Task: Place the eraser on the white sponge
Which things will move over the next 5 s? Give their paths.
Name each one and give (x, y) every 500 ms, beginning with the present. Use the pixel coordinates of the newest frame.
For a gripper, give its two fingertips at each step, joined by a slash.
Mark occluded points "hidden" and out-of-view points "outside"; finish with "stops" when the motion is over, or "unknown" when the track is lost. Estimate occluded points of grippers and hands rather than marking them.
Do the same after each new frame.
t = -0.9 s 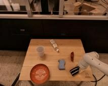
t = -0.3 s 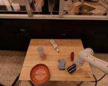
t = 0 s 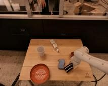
black and white striped eraser: (69, 68) (66, 67) (63, 66) (61, 65) (60, 65) (59, 64) (59, 63) stops
robot's right gripper: (72, 67)/(71, 66) (68, 66)/(68, 65) (66, 64)/(65, 64) (64, 64)/(63, 63) (62, 63)/(62, 62) (61, 62)/(61, 61) (62, 62)/(62, 62) stops

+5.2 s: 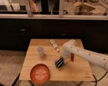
black and white striped eraser: (60, 63) (60, 62) (59, 62) (59, 62) (59, 62) (59, 61) (59, 61) stops
robot's right gripper: (62, 62)/(61, 61) (62, 62)/(61, 60) (62, 61)/(61, 60) (62, 61)/(61, 60) (62, 62)/(60, 59) (63, 63)/(59, 58) (62, 62)/(60, 59) (63, 63)/(59, 58) (63, 62)/(60, 58) (62, 63)/(60, 59) (63, 64)/(59, 58)

